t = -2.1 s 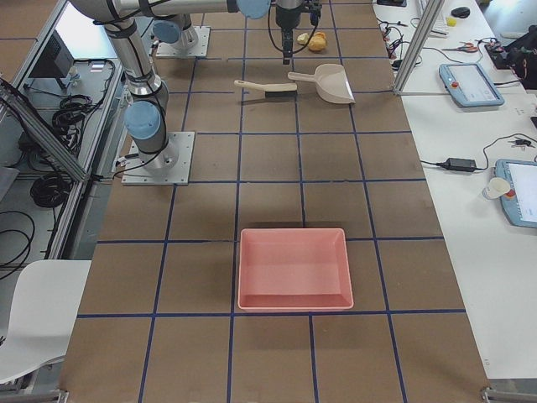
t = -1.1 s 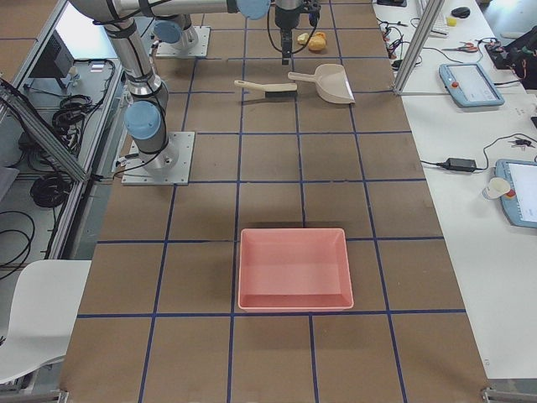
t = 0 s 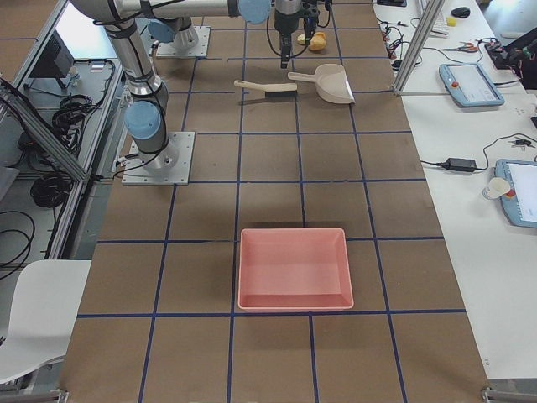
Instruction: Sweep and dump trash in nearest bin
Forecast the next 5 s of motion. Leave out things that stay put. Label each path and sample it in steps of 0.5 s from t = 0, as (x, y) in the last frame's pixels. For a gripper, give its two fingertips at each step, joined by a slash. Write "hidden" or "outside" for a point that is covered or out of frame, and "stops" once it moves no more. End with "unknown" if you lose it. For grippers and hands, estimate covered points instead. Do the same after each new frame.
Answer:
beige dustpan: (330, 83) (330, 83) (330, 83) (330, 85) (330, 87) (336, 77) (344, 63) (351, 49) (341, 38) (331, 27) (320, 16)
robot's left gripper: (307, 35)/(307, 47) (305, 57)/(306, 68) (299, 69)/(300, 80) (296, 73)/(297, 84) (297, 78)/(298, 84) (299, 78)/(299, 82) (310, 64)/(310, 68) (317, 41)/(317, 44) (310, 19)/(309, 23) (303, 4)/(300, 8) outside
robot's right gripper: (283, 50)/(284, 67) (285, 50)/(286, 67) (284, 51)/(285, 67) (280, 52)/(281, 68) (278, 55)/(278, 70) (275, 56)/(275, 71) (270, 59)/(271, 75) (269, 62)/(270, 77) (263, 69)/(264, 83) (252, 79)/(254, 92) (252, 82)/(253, 95)

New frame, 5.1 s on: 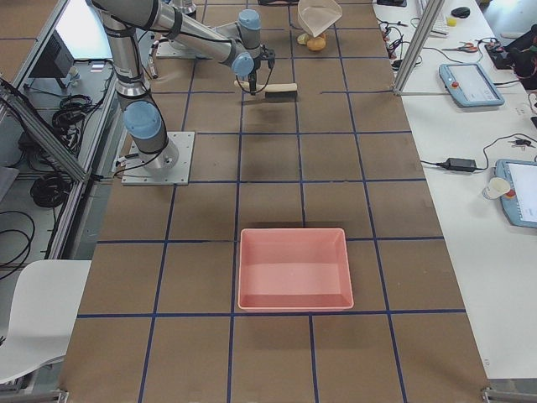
beige dustpan: (318, 14) (311, 10) (306, 9) (308, 12) (308, 17) (310, 18) (311, 20) (313, 22) stops
beige brush with black bristles: (271, 89) (271, 89) (273, 88) (277, 84) (287, 72) (293, 63) (299, 53) (304, 44) (307, 39) (310, 34) (312, 29)
orange bread roll: (317, 42) (317, 42) (317, 42) (317, 42) (317, 42) (317, 42) (317, 41) (317, 40) (319, 33) (320, 27) (321, 20)
robot's left gripper: outside outside outside outside outside outside (301, 1)/(295, 1) stops
robot's right gripper: (252, 82)/(253, 95) (253, 85)/(253, 94) (254, 88)/(254, 92) (262, 81)/(262, 85) (267, 70)/(266, 74) (276, 55)/(274, 58) (289, 42)/(286, 44) (288, 35)/(285, 37) (290, 33)/(287, 36) (290, 35)/(289, 38) (295, 29)/(296, 33)

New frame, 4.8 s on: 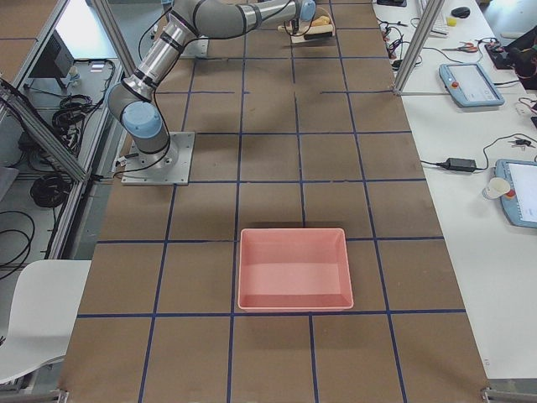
beige brush with black bristles: (312, 31) (312, 26) (312, 24) (311, 26) (309, 28) (294, 45) (279, 61) (267, 76) (265, 79) (264, 83) (264, 85)
orange bread roll: (321, 23) (320, 17) (317, 15) (313, 16) (309, 18) hidden hidden hidden hidden hidden hidden
robot's left gripper: (304, 2)/(298, 2) (304, 2)/(299, 2) (304, 6)/(298, 6) (304, 8)/(298, 9) (302, 8)/(297, 9) outside/(294, 0) outside outside outside outside outside
robot's right gripper: (293, 31)/(294, 35) (296, 26)/(297, 30) (294, 24)/(295, 28) (290, 20)/(291, 24) (293, 27)/(294, 31) (283, 43)/(285, 46) (261, 62)/(262, 65) (249, 74)/(249, 77) (247, 79)/(247, 83) (245, 82)/(246, 86) (246, 82)/(246, 90)

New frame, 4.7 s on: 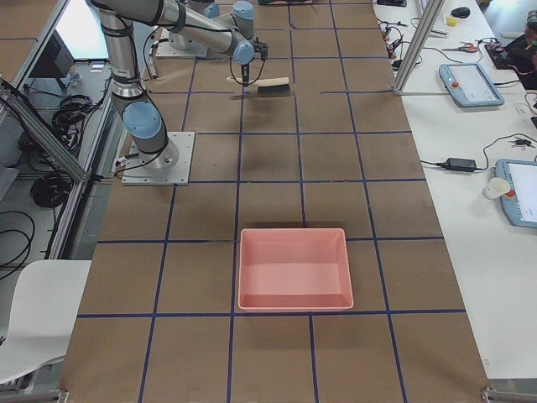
beige dustpan: hidden hidden hidden hidden hidden hidden hidden hidden (347, 28) (347, 54) (341, 71)
robot's left gripper: outside outside outside outside outside outside outside outside (314, 14)/(312, 18) (314, 44)/(313, 48) (307, 64)/(307, 68)
robot's right gripper: (245, 83)/(245, 87) (246, 80)/(247, 91) (252, 76)/(253, 88) (269, 67)/(271, 80) (284, 55)/(287, 69) (300, 49)/(305, 65) (301, 49)/(306, 66) (297, 51)/(303, 68) (294, 51)/(301, 67) (290, 51)/(296, 67) (289, 51)/(295, 67)

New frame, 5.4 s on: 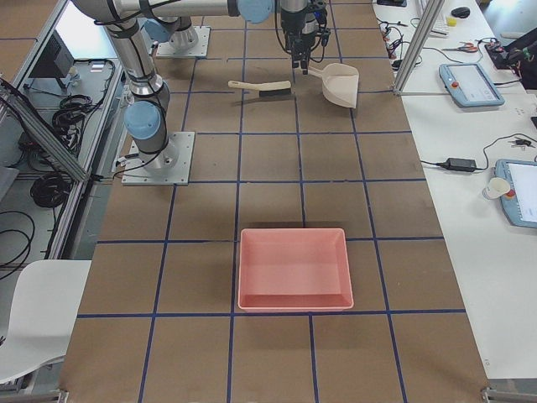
robot's left gripper: (305, 72)/(304, 76) (301, 76)/(300, 81) (299, 77)/(299, 81) (307, 57)/(306, 68) (306, 29)/(307, 40) outside/(296, 8) outside outside stops

